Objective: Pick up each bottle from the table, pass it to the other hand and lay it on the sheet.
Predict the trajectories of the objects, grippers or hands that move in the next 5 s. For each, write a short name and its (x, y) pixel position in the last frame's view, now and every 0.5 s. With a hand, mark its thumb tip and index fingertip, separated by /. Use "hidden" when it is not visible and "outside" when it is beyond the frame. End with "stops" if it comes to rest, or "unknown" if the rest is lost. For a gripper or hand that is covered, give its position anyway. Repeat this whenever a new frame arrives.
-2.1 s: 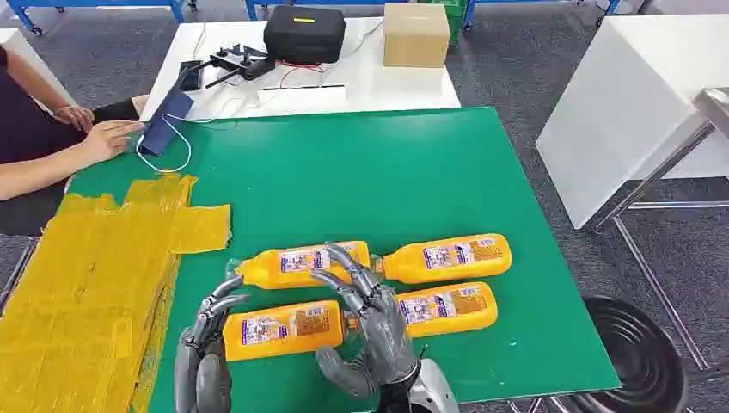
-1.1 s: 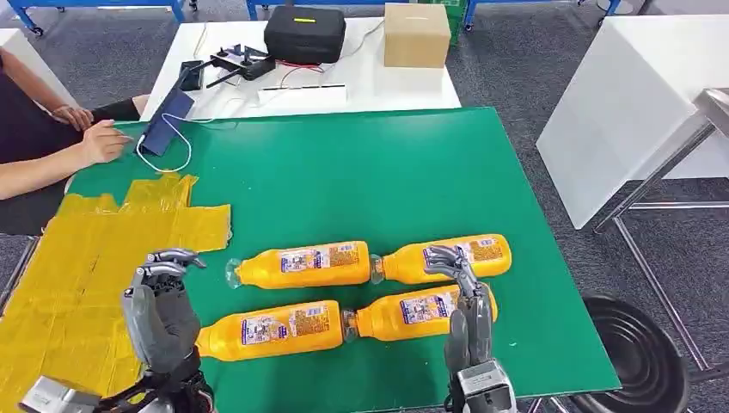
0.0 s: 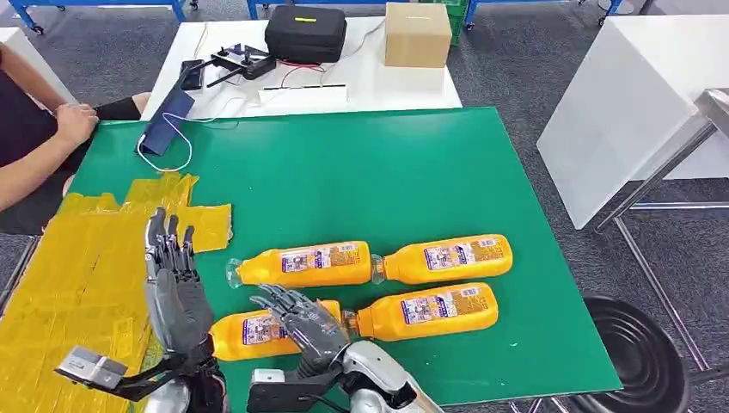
orange detergent bottle: (268, 331) (267, 329) (265, 327) (269, 315) (277, 297) (282, 284) (277, 286) (269, 292) (251, 292) (232, 292) (240, 294)
left robot hand: (166, 272)/(190, 226) (171, 268)/(196, 224) (174, 267)/(199, 224) (145, 270)/(163, 238) (94, 278)/(100, 261) (91, 278)/(88, 262) (224, 303)/(228, 274) (241, 311)/(231, 281) (233, 313)/(224, 281) (224, 314)/(218, 282) (234, 315)/(223, 281)
right robot hand: (285, 372)/(251, 299) (278, 363)/(260, 303) (286, 352)/(261, 304) (290, 344)/(273, 296) (290, 339)/(294, 280) (294, 331)/(308, 267) (290, 337)/(301, 270) (286, 343)/(292, 276) (268, 343)/(271, 277) (251, 342)/(251, 278) (253, 343)/(259, 282)
human hand on the right: (87, 107)/(97, 117) (82, 146)/(89, 154) (83, 148)/(90, 155) (85, 147)/(91, 155) stops

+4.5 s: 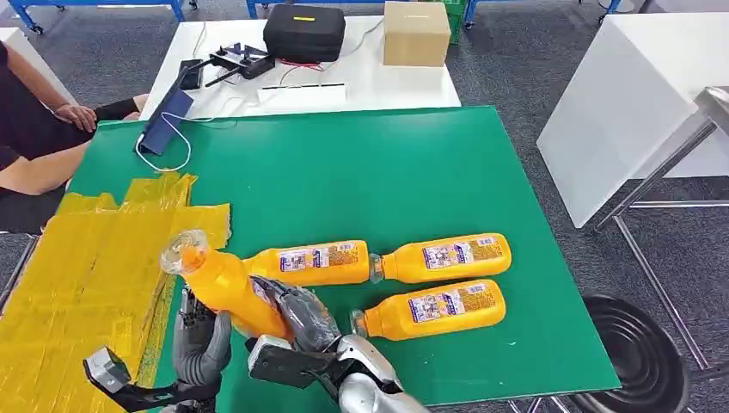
orange detergent bottle: (232, 292) (240, 294) (244, 300) (243, 310) (248, 315) (270, 310) (267, 301) (264, 293) (251, 281) (240, 286) (234, 292)
left robot hand: (224, 314)/(218, 282) (234, 315)/(223, 281) (234, 322)/(224, 284) (207, 334)/(218, 281) (153, 331)/(205, 253) (181, 308)/(218, 278) (222, 321)/(226, 259) (262, 334)/(233, 241) (263, 329)/(238, 245) (257, 331)/(228, 234) (256, 324)/(232, 247)
right robot hand: (251, 342)/(251, 278) (253, 343)/(259, 282) (254, 345)/(262, 286) (254, 352)/(259, 291) (257, 360)/(266, 294) (271, 353)/(291, 287) (271, 346)/(288, 280) (271, 339)/(285, 273) (261, 324)/(267, 257) (255, 326)/(257, 259) (254, 338)/(246, 261)
human hand on the right: (88, 143)/(92, 151) (88, 143)/(92, 151) (94, 133)/(101, 137) (102, 120)/(114, 119) (88, 144)/(92, 152) stops

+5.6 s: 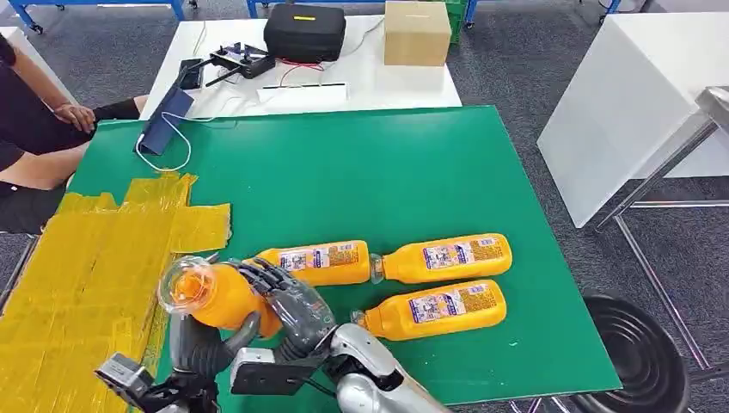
orange detergent bottle: (226, 299) (170, 293) (115, 287) (97, 278) (133, 266) (169, 255) (191, 247) stops
orange detergent bottle: (301, 265) (301, 265) (301, 265) (301, 265) (301, 266) (302, 267) (303, 271) (306, 278) (309, 281) (308, 268) (308, 254)
left robot hand: (255, 316)/(237, 264) (206, 306)/(192, 253) (157, 296)/(148, 242) (140, 287)/(134, 233) (171, 281)/(167, 226) (202, 275)/(200, 218) (218, 268)/(219, 212) (209, 258)/(216, 210) (195, 250)/(209, 207) (159, 244)/(184, 205) (123, 237)/(160, 202)
right robot hand: (253, 351)/(231, 264) (274, 328)/(257, 245) (295, 305)/(283, 226) (305, 294)/(295, 219) (298, 302)/(285, 231) (291, 309)/(276, 243) (290, 315)/(273, 252) (299, 319)/(279, 259) (306, 318)/(288, 260) (308, 297)/(304, 245) (310, 277)/(320, 229)
human hand on the right: (88, 144)/(92, 152) (88, 144)/(92, 152) (88, 144)/(92, 152) (88, 144)/(93, 152) (89, 145)/(94, 152) (90, 146)/(95, 153) (91, 143)/(96, 149) (89, 136)/(98, 140) (91, 138)/(101, 143) (107, 177)/(110, 198) (123, 217)/(118, 253)

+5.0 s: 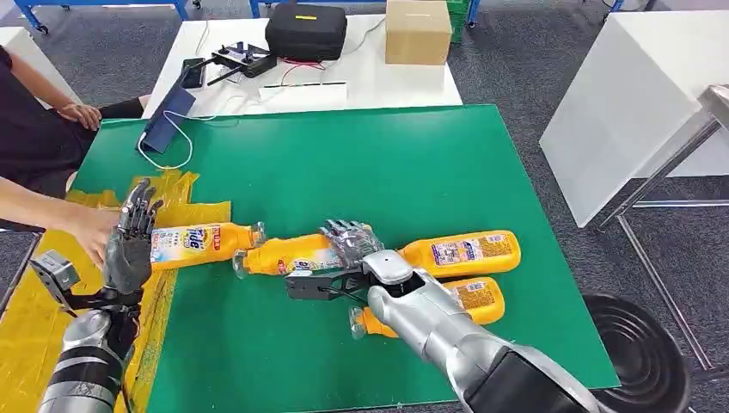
orange detergent bottle: (188, 245) (161, 229) (135, 212) (113, 199) (80, 164) (106, 103) (175, 78) (213, 78) stops
orange detergent bottle: (308, 254) (301, 236) (295, 218) (296, 187) (267, 179) (208, 232) (181, 278) (177, 301) (173, 286) (127, 284) (118, 317)
left robot hand: (123, 237)/(160, 202) (108, 241)/(157, 203) (94, 245)/(154, 204) (95, 256)/(149, 210) (139, 279)/(161, 229) (169, 288)/(175, 229) (176, 298)/(183, 235) (175, 307)/(190, 256) (186, 292)/(181, 255) (168, 296)/(154, 244) (158, 329)/(166, 275)
right robot hand: (310, 277)/(320, 229) (314, 268)/(321, 216) (319, 258)/(322, 203) (328, 240)/(330, 180) (305, 241)/(310, 175) (259, 286)/(254, 218) (238, 327)/(223, 260) (232, 348)/(215, 283) (251, 338)/(238, 267) (323, 314)/(324, 236) (457, 342)/(443, 265)
human hand on the right: (123, 217)/(118, 253) (109, 208)/(104, 241) (95, 199)/(89, 229) (84, 192)/(79, 220) (87, 168)/(92, 188) (101, 104)/(128, 122) (161, 67)/(187, 85) (173, 40)/(188, 53) (125, 36)/(139, 46) (144, 76)/(156, 90) (146, 78)/(158, 92)

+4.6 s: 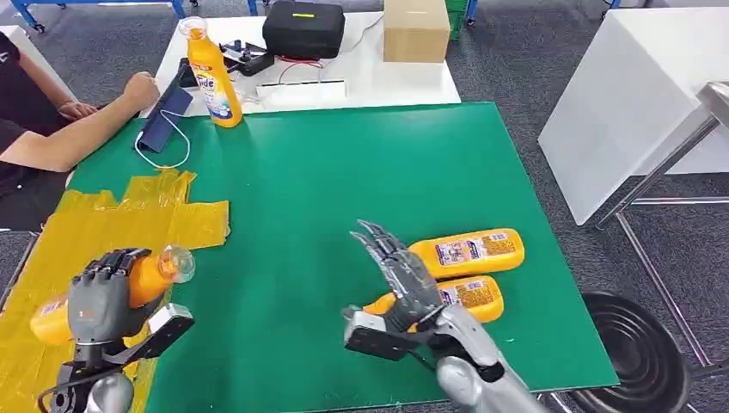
orange detergent bottle: (109, 297) (120, 322) (130, 322) (133, 322) (134, 322) (132, 322) (128, 323) (124, 324) (111, 316) (96, 306) (90, 295)
orange detergent bottle: (428, 307) (428, 307) (428, 307) (428, 307) (427, 308) (407, 296) (375, 276) (344, 256) (292, 253) (235, 253) (198, 280)
left robot hand: (154, 310)/(149, 251) (160, 334)/(170, 281) (171, 339)/(181, 282) (199, 332)/(190, 273) (181, 315)/(182, 249) (152, 307)/(167, 242) (137, 310)/(154, 251) (122, 312)/(141, 259) (160, 310)/(161, 242) (212, 307)/(189, 217) (223, 322)/(200, 226)
right robot hand: (346, 311)/(351, 234) (484, 349)/(466, 273) (523, 353)/(494, 272) (489, 332)/(473, 266) (447, 329)/(442, 272) (415, 322)/(411, 267) (392, 305)/(385, 251) (369, 287)/(358, 234) (326, 285)/(312, 228) (278, 286)/(260, 225) (251, 309)/(230, 245)
human hand on the right: (146, 75)/(158, 90) (146, 79)/(158, 92) (149, 82)/(162, 97) (149, 81)/(162, 95) (149, 80)/(161, 95) (137, 124)/(143, 148) (118, 199)/(113, 237) (99, 273)/(83, 327) (92, 286)/(77, 329) (87, 283)/(75, 310) (79, 278)/(66, 306)

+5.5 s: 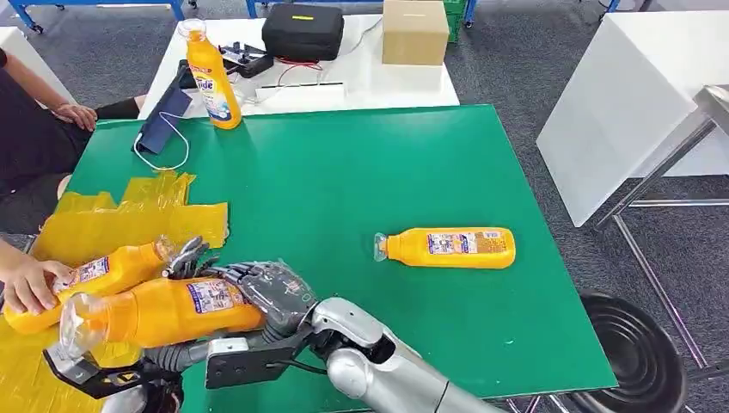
orange detergent bottle: (87, 284) (87, 282) (75, 244) (78, 229) (80, 214) (93, 171) (188, 100) (198, 96) (195, 99) stops
orange detergent bottle: (166, 313) (164, 316) (163, 309) (152, 309) (141, 309) (136, 302) (154, 285) (162, 277) (160, 269) (152, 260) (140, 256)
left robot hand: (223, 340)/(206, 244) (224, 335)/(214, 268) (219, 331)/(210, 267) (198, 330)/(190, 273) (176, 329)/(170, 278) (163, 325)/(158, 277) (182, 301)/(170, 241) (200, 275)/(173, 221) (189, 266)/(165, 210) (182, 260)/(160, 203) (182, 260)/(160, 203)
right robot hand: (228, 337)/(205, 270) (228, 339)/(210, 272) (229, 350)/(211, 275) (311, 321)/(301, 247) (392, 291)/(391, 219) (473, 268)/(478, 199) (476, 246)/(483, 197) (461, 264)/(468, 220) (459, 269)/(467, 226) stops
human hand on the right: (69, 272)/(54, 306) (69, 269)/(52, 303) (63, 234)/(44, 267) (70, 216)/(62, 247) (78, 197)/(80, 226) (82, 154)/(101, 178) (189, 91)/(202, 108) (202, 97)/(212, 112) (155, 190)/(146, 223) (126, 242)/(108, 282) (123, 236)/(111, 269)

